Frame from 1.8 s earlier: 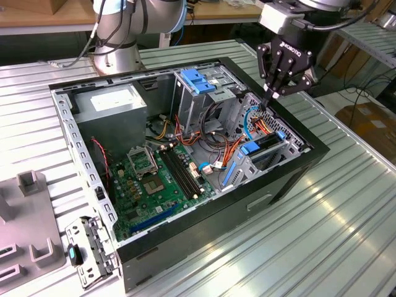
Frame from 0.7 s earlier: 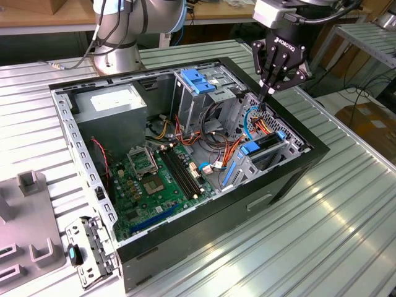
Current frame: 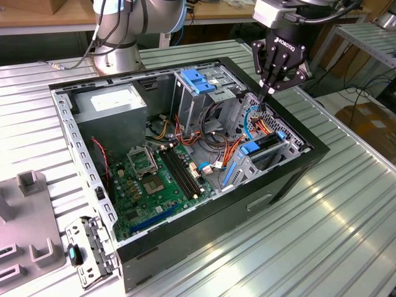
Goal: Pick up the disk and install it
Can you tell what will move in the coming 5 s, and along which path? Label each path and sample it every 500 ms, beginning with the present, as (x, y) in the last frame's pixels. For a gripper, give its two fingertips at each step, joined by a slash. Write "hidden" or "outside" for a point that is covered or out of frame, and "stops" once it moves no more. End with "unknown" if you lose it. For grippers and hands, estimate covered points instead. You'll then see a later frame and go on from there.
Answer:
gripper: (265, 100)/(266, 100) (265, 100)/(266, 100) (265, 100)/(266, 100) (268, 101)/(268, 101) (266, 101)/(266, 101) (264, 100)/(270, 103) (265, 102)/(271, 105) (264, 104)/(269, 106) (262, 106)/(267, 108) (263, 107)/(265, 108) (264, 109)/(265, 109)

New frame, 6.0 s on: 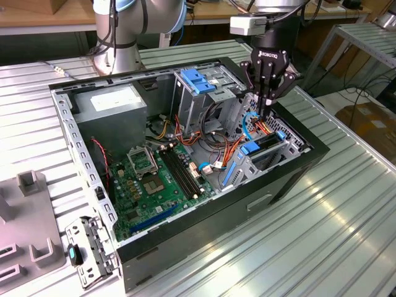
gripper: (264, 113)/(267, 114) (262, 113)/(268, 116) (264, 115)/(267, 116) (267, 119)/(270, 120) (264, 119)/(267, 120) (264, 119)/(266, 120) (264, 119)/(266, 120) (264, 119)/(266, 120) (260, 117)/(262, 119) (260, 119)/(262, 121) (265, 126)/(267, 127)

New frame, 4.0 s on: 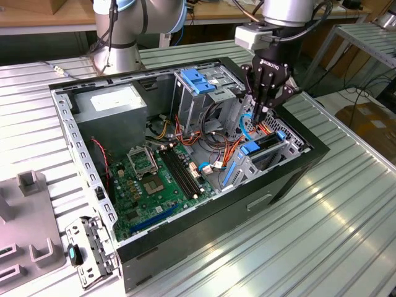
gripper: (260, 117)/(262, 119) (260, 119)/(262, 121) (265, 126)/(267, 127) (266, 128)/(268, 130) (265, 127)/(267, 129) (268, 130)/(270, 132) (267, 130)/(269, 132) (269, 131)/(271, 133) stops

